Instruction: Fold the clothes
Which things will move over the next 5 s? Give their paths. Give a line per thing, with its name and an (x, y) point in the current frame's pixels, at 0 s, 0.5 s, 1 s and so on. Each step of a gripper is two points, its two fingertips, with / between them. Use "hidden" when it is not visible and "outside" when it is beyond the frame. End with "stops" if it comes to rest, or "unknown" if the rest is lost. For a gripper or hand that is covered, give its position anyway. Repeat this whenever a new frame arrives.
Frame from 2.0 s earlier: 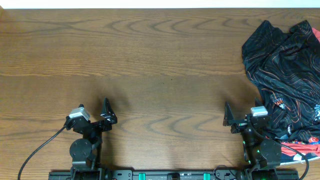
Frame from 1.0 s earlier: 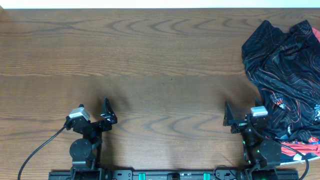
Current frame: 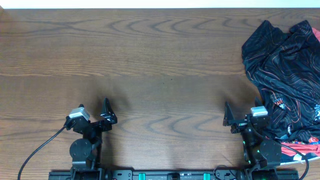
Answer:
black patterned T-shirt: (287, 78) (287, 78) (287, 78) (287, 78) (287, 78) (286, 78) (285, 77) (273, 72) (233, 81) (212, 90) (212, 90)
robot's left gripper: (85, 104)/(109, 99) (86, 104)/(110, 100) (92, 109)/(116, 104) (90, 108)/(115, 101) (90, 109)/(115, 101) (90, 108)/(115, 101) (90, 107)/(115, 100) (90, 106)/(115, 98) (90, 105)/(115, 98) (91, 100)/(116, 93) (112, 105)/(131, 96)
robot's right gripper: (226, 102)/(254, 98) (227, 102)/(254, 99) (231, 103)/(259, 102) (236, 97)/(262, 97) (259, 118)/(278, 126) (267, 130)/(273, 132) (260, 121)/(260, 121) (208, 93)/(208, 93) (146, 100)/(147, 99) (180, 100)/(203, 91) (205, 98)/(230, 96)

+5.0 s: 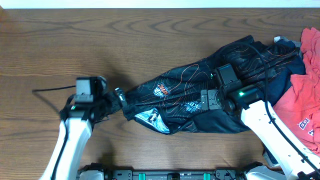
black patterned T-shirt: (212, 90) (208, 89) (179, 86) (135, 80) (135, 80) (135, 80) (134, 80) (134, 80) (134, 80) (134, 80) (131, 82)
robot's left gripper: (112, 105)/(131, 96) (136, 107)/(137, 106) (79, 56)/(84, 52) (94, 97)/(113, 82) (102, 103)/(117, 91) (111, 101)/(111, 101) (105, 113)/(105, 113) (89, 123)/(89, 123) (95, 115)/(109, 101) (109, 110)/(109, 110) (100, 114)/(100, 114)
robot's right gripper: (205, 98)/(230, 96) (207, 98)/(233, 97) (211, 98)/(237, 98) (211, 98)/(237, 98) (211, 99)/(236, 99) (211, 99)/(236, 99) (211, 99)/(236, 99) (209, 96)/(231, 100) (205, 98)/(229, 103) (206, 99)/(229, 103) (204, 100)/(227, 105)

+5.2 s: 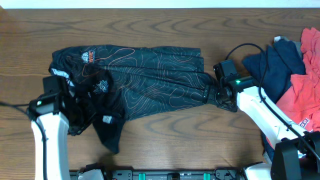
black patterned T-shirt: (130, 84) (129, 87) (130, 87) (140, 77) (153, 76) (153, 66) (149, 28) (153, 24) (157, 53) (156, 81) (155, 68)
robot's left gripper: (94, 118)/(95, 117) (86, 123)/(87, 123) (86, 119)/(86, 119) (72, 72)/(73, 72) (51, 55)/(51, 55) (70, 26)/(71, 26) outside (66, 0)/outside (91, 87)/(91, 87) (89, 123)/(90, 122) (81, 91)/(82, 90)
robot's right gripper: (205, 99)/(224, 105) (203, 102)/(220, 110) (211, 103)/(211, 103) (248, 61)/(248, 61) (283, 48)/(283, 48) (251, 23)/(251, 23) outside (282, 9)/(282, 9) (252, 82)/(252, 82) (245, 114)/(245, 114) (241, 80)/(241, 80)

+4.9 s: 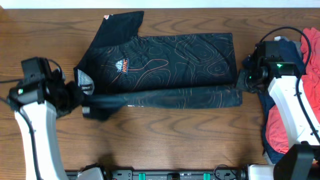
black patterned T-shirt: (155, 69) (154, 66) (154, 66) (154, 66) (155, 67) (159, 73) (162, 78) (162, 78) (160, 81) (154, 92) (154, 96)
robot's left gripper: (81, 95)/(82, 95) (87, 75)/(88, 75) (81, 84)/(95, 72) (81, 96)/(92, 88) (88, 98)/(89, 97) (93, 122)/(93, 122) (85, 108)/(97, 98) (83, 90)/(92, 83) (91, 97)/(93, 95) (86, 130)/(86, 129) (72, 126)/(84, 113)
robot's right gripper: (242, 83)/(242, 83) (237, 69)/(237, 69) (225, 70)/(238, 75) (230, 87)/(241, 90) (235, 92)/(235, 92) (242, 113)/(242, 113) (243, 113)/(243, 113) (243, 113)/(243, 113) (243, 113)/(243, 113) (243, 115)/(243, 115) (237, 104)/(253, 109)

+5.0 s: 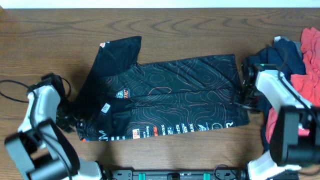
black patterned T-shirt: (154, 96) (154, 96) (154, 96) (154, 96) (154, 96) (155, 96) (158, 98) (158, 98) (158, 98) (157, 103) (156, 112)
robot's left gripper: (75, 128)/(85, 118) (80, 69)/(99, 60) (89, 55)/(108, 50) (100, 60)/(115, 57) (110, 61)/(111, 61) (109, 64)/(110, 64) (108, 68)/(109, 68) (108, 69)/(109, 69) (108, 69)/(109, 69) (103, 70)/(104, 70) (93, 100)/(94, 100)
robot's right gripper: (237, 107)/(252, 111) (232, 89)/(249, 95) (231, 92)/(249, 98) (230, 88)/(249, 94) (230, 78)/(246, 82) (225, 66)/(237, 68) (222, 50)/(234, 52) (228, 52)/(232, 53) (230, 56)/(232, 56) (238, 60)/(238, 60) (249, 85)/(249, 85)

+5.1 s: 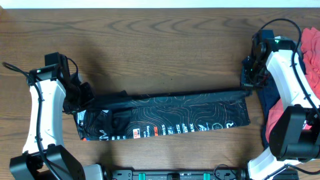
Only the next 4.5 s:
robot's left gripper: (93, 103)/(94, 103) (95, 117)/(98, 115) (92, 112)/(103, 105) (116, 91)/(126, 88) (121, 97)/(128, 94) (130, 99)/(131, 99) (150, 107)/(151, 107) (156, 117)/(156, 117) (161, 120)/(161, 120) (159, 112)/(174, 112)
robot's right gripper: (250, 89)/(250, 89) (248, 106)/(252, 106) (245, 106)/(256, 108) stops

